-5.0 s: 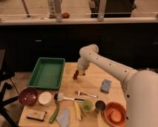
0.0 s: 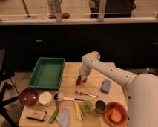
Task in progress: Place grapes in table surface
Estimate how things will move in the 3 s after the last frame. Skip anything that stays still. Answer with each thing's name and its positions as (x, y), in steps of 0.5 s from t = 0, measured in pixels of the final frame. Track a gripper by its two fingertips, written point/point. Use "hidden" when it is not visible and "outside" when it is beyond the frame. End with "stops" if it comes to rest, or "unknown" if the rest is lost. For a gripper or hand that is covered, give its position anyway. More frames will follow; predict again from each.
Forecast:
robot's right gripper: (80, 79)/(79, 77) (80, 79)/(79, 77) (80, 79)/(79, 77) (80, 80)/(78, 77) (83, 84)/(76, 74) (84, 84)/(75, 73) (85, 84)/(77, 71)

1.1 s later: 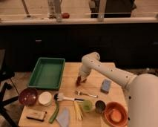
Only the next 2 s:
robot's right gripper: (80, 79)/(79, 78) (81, 81)/(78, 76) (83, 84)/(75, 73) (84, 84)/(75, 73) (85, 83)/(77, 71)

